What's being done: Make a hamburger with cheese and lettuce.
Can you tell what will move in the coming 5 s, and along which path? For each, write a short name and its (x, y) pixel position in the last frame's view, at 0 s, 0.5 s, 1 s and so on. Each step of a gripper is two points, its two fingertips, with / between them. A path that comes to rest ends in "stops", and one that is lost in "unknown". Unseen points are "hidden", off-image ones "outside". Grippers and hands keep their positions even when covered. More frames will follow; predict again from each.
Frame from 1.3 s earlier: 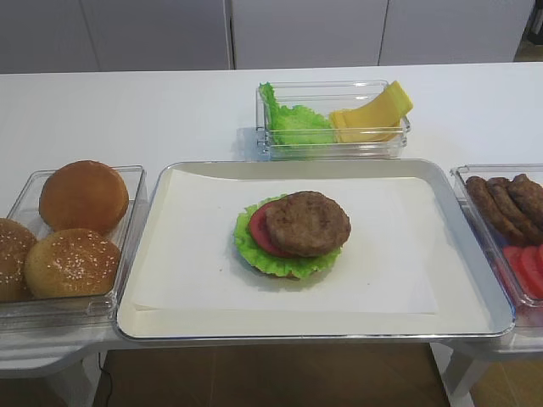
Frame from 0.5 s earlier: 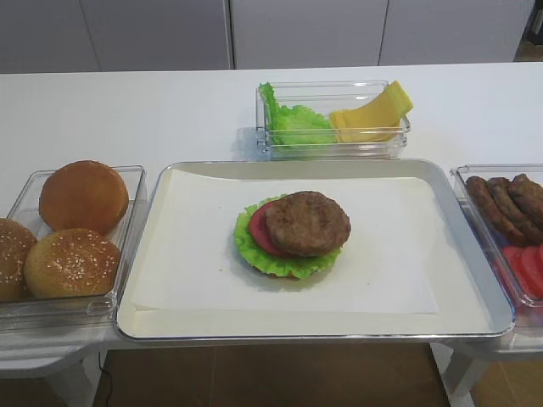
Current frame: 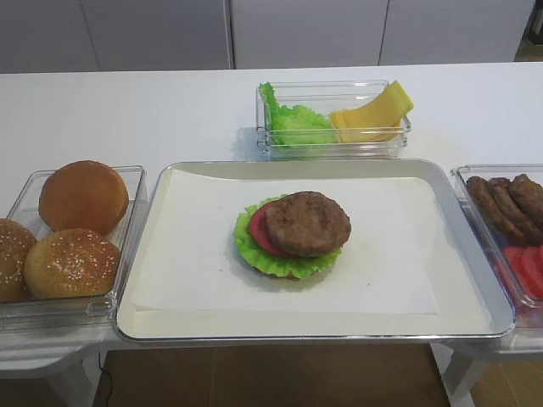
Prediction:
robot's right gripper: outside outside outside (468, 71)/(499, 76) (407, 81)/(431, 85) (393, 99)/(415, 103) (397, 104)/(404, 105) (396, 104)/(403, 105) (394, 104)/(403, 106) (398, 105)/(400, 105) (400, 94)/(403, 95)

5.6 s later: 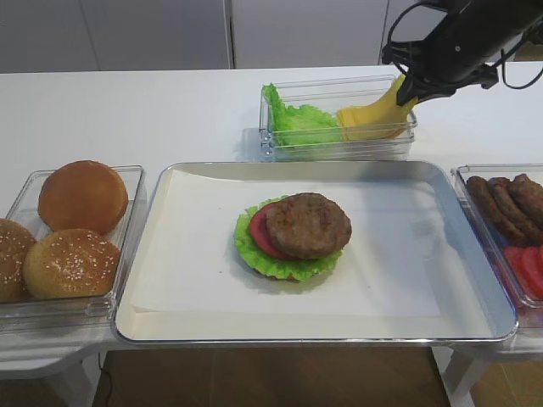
yellow cheese slice: (384, 107) (384, 113) (384, 115) (384, 115) (382, 114) (381, 112) (386, 108) (399, 87) (404, 82) (366, 112) (315, 152)
robot's right gripper: (400, 98)/(403, 98) (399, 106)/(401, 107) (391, 105)/(408, 109) (392, 100)/(410, 104) (398, 106)/(404, 107) (401, 107)/(402, 107) (404, 94)/(404, 94) (409, 71)/(410, 71) (412, 47)/(412, 47) (383, 95)/(383, 95) (283, 125)/(283, 125)

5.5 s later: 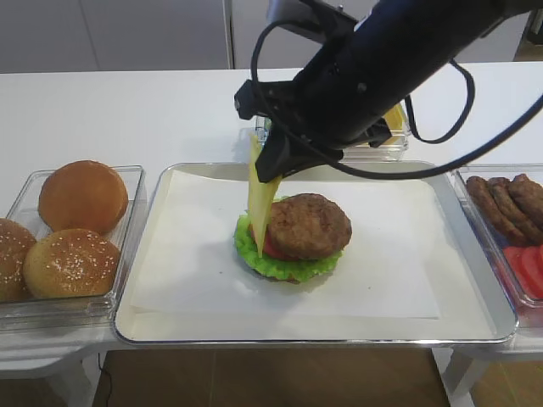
yellow cheese slice: (262, 193) (289, 206) (293, 215) (297, 221) (297, 224) stops
robot's right gripper: (262, 170)/(262, 170) (306, 183)/(306, 183) (315, 192)/(315, 192) (326, 200)/(326, 200) (328, 208)/(329, 208) (322, 211)/(345, 206) (340, 195)/(374, 187) (405, 178)/(443, 170) (511, 151)/outside outside outside

